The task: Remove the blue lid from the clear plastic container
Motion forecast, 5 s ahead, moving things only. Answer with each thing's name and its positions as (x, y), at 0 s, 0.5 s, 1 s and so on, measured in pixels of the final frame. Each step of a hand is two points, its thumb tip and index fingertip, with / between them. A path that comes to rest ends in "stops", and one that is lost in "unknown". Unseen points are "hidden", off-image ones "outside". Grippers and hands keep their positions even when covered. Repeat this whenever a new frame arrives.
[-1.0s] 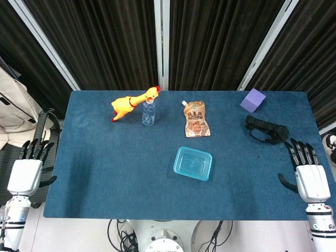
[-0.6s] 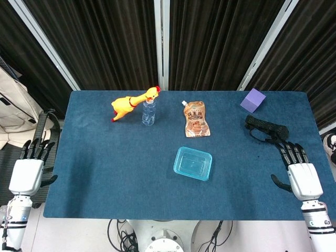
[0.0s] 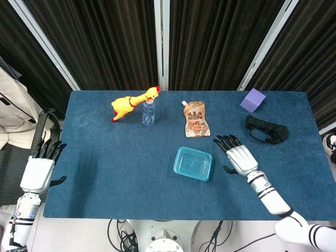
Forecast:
blue plastic lid: (193, 163) (178, 164) (175, 166) (169, 169) (169, 169) (169, 169) (171, 169) (172, 168) (171, 168) (171, 168) (169, 166)
clear plastic container: (193, 164) (178, 165) (175, 167) (169, 170) (169, 170) (169, 170) (171, 170) (172, 169) (171, 168) stops
left robot hand: (66, 177)/(67, 144) (68, 177)/(68, 144) (103, 175)/(113, 143) (123, 183)/(139, 152) (145, 188)/(165, 158) (154, 183)/(174, 153) (158, 182)/(175, 153) (159, 181)/(175, 152) (159, 181)/(174, 152) (158, 180)/(173, 151) (156, 178)/(171, 150)
right robot hand: (224, 167)/(213, 140) (193, 159)/(177, 133) (192, 169)/(174, 143) (192, 171)/(176, 145) (224, 164)/(214, 133) (219, 171)/(208, 142) (197, 183)/(183, 157) (185, 186)/(170, 163) (182, 185)/(167, 162) (180, 184)/(164, 161) (178, 183)/(163, 159)
human hand: outside outside outside outside outside outside (57, 139)/(62, 144) outside outside (56, 224)/(53, 229) outside

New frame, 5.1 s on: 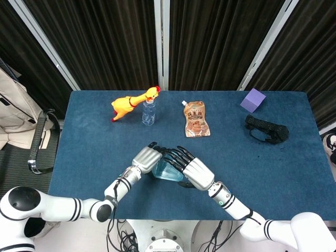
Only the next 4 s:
blue plastic lid: (169, 165) (169, 165) (169, 164) (169, 165) (169, 165) (169, 162) (171, 157) (192, 144) (216, 139)
left robot hand: (155, 178)/(171, 150) (155, 178)/(170, 150) (155, 178)/(171, 150) (155, 178)/(171, 150) (154, 178)/(171, 150) (152, 176)/(168, 146) (146, 173)/(162, 140) (124, 162)/(131, 126) (94, 157)/(93, 121)
right robot hand: (178, 183)/(163, 158) (178, 181)/(164, 156) (178, 180)/(166, 157) (179, 178)/(173, 167) (179, 177)/(176, 171) (181, 175)/(178, 169) (183, 170)/(181, 165) (204, 159)/(201, 153) (225, 154)/(219, 138)

